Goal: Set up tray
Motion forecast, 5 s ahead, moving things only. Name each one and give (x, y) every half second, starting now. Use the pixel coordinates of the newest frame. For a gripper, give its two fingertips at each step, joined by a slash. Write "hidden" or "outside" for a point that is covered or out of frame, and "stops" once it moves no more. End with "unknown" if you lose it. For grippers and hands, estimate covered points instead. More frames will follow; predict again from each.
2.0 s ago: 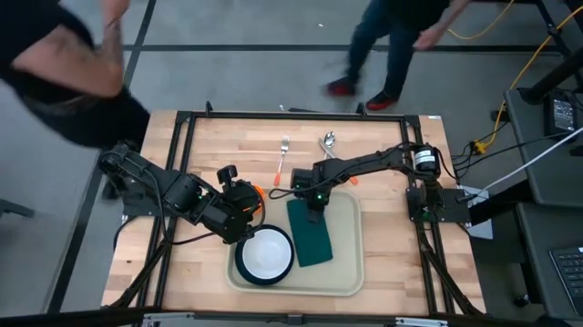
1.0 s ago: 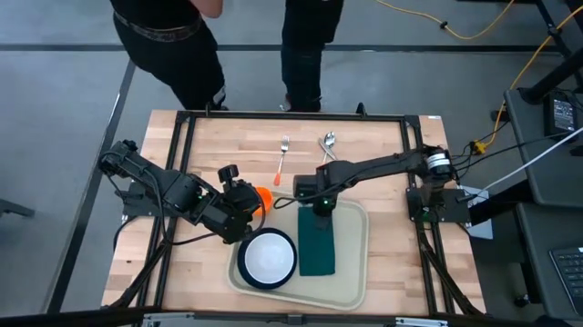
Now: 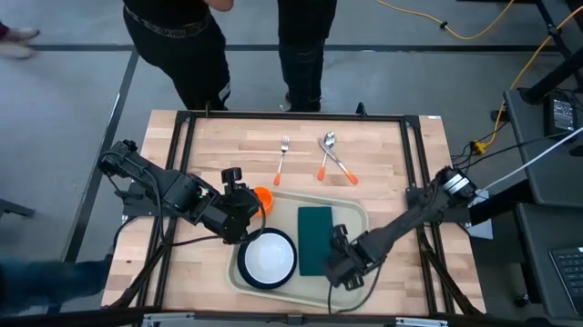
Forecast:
dark green napkin: (316, 241) (316, 241) (316, 241) (315, 240) (314, 240) (313, 239) (319, 239) (327, 243) (335, 249) stops
robot's right gripper: (337, 265)/(333, 251) (341, 275)/(335, 261) (335, 275)/(329, 261) (334, 276)/(328, 263) (332, 271)/(327, 260) (330, 265)/(329, 264) (336, 264)/(336, 263) (339, 269)/(339, 268) (346, 279)/(346, 278) (348, 282)/(348, 281) (348, 285)/(349, 277)

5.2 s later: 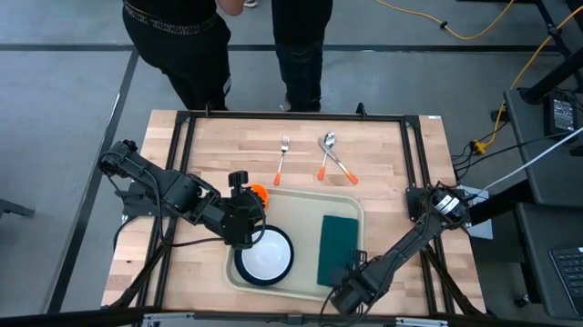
robot's left gripper: (264, 203)/(265, 215) (264, 203)/(265, 216) (264, 198)/(264, 211) (261, 176)/(263, 189) (252, 159)/(255, 171) (253, 154)/(257, 166) (253, 152)/(257, 163) (253, 151)/(257, 163) (253, 149)/(257, 160) stops
robot's right gripper: (348, 288)/(350, 277) (350, 260)/(354, 243) (331, 184)/(342, 174) (337, 147)/(348, 138) (338, 158)/(348, 151) (334, 160)/(344, 153) (334, 166)/(343, 158) (336, 163)/(343, 158) (338, 165)/(344, 161) (339, 169)/(344, 166) (341, 169)/(342, 168)

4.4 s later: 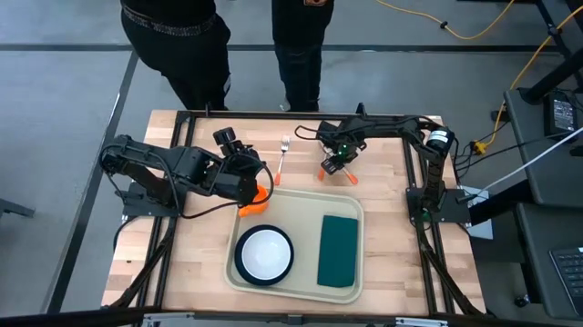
orange-handled knife: (338, 161) (338, 161) (337, 161) (328, 173) (312, 192) (308, 201) (311, 206) (315, 210) stops
robot's left gripper: (252, 146)/(257, 158) (252, 146)/(257, 158) (253, 147)/(258, 158) (254, 147)/(258, 158) (286, 167)/(287, 180) (290, 185)/(288, 198) (289, 185)/(289, 199) (289, 196)/(287, 205) (291, 199)/(290, 202) stops
robot's right gripper: (339, 169)/(345, 165) (341, 168)/(342, 167) (339, 165)/(340, 164) (332, 177)/(333, 176) (314, 200)/(314, 199) (314, 210)/(314, 208) (316, 214)/(315, 212) (322, 218)/(321, 216) stops

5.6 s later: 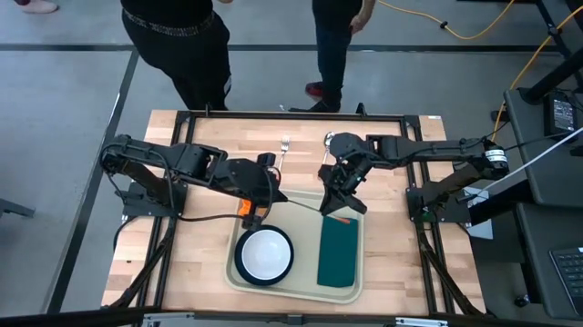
orange-handled knife: (318, 211) (318, 210) (304, 207) (287, 202) (289, 203) (291, 206) (300, 216) (308, 231) (320, 242) (343, 251) (352, 263)
robot's left gripper: (287, 199)/(287, 199) (286, 199)/(286, 199) (286, 199)/(286, 199) (285, 201)/(285, 201) (286, 199)/(286, 199) (290, 199)/(290, 199) (302, 209)/(302, 209) (310, 219)/(310, 219) (321, 237)/(321, 237) (355, 244)/(355, 244) (364, 252)/(364, 252)
robot's right gripper: (323, 216)/(321, 214) (322, 216)/(321, 213) (321, 213)/(320, 211) (322, 214)/(319, 208) (321, 213)/(318, 207) (322, 207)/(322, 199) (317, 218)/(317, 210) (346, 237)/(348, 229) (374, 215)/(380, 208) (375, 204)/(379, 197) (393, 197)/(397, 189)

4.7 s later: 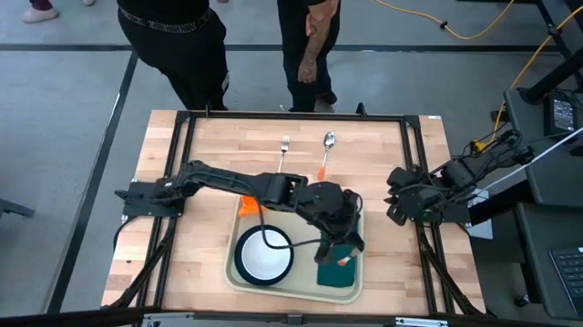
orange-handled knife: (352, 255) (352, 268) (356, 277) (357, 275) (358, 269) (359, 264) (360, 260) (359, 259) (359, 263) stops
robot's left gripper: (363, 247)/(363, 247) (365, 257)/(365, 257) (370, 264)/(370, 264) (372, 258)/(372, 258) (376, 257)/(376, 257) (376, 252)/(376, 252) (373, 247)/(373, 247) (373, 249)/(373, 249) (372, 254)/(372, 254) (373, 255)/(373, 255) (375, 257)/(375, 257)

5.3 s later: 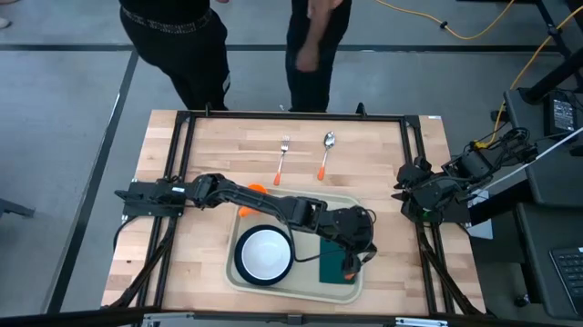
orange-handled knife: (358, 264) (357, 259) (354, 248) (353, 242) (353, 238) (353, 233) (353, 229) (353, 228) stops
robot's left gripper: (376, 250)/(376, 250) (372, 234)/(372, 234) (363, 232)/(363, 232) (369, 220)/(369, 220) (368, 218)/(368, 218) (369, 216)/(369, 216) (367, 206)/(367, 206) (369, 205)/(369, 205) (372, 203)/(372, 203) stops
robot's right gripper: (392, 197)/(395, 189) (393, 199)/(395, 190) (393, 199)/(395, 190) (394, 199)/(395, 190) (394, 199)/(395, 190) (393, 198)/(394, 189) (374, 224)/(375, 217) (360, 223)/(361, 216) (357, 225)/(357, 218) (358, 227)/(358, 226) (358, 227)/(359, 225)

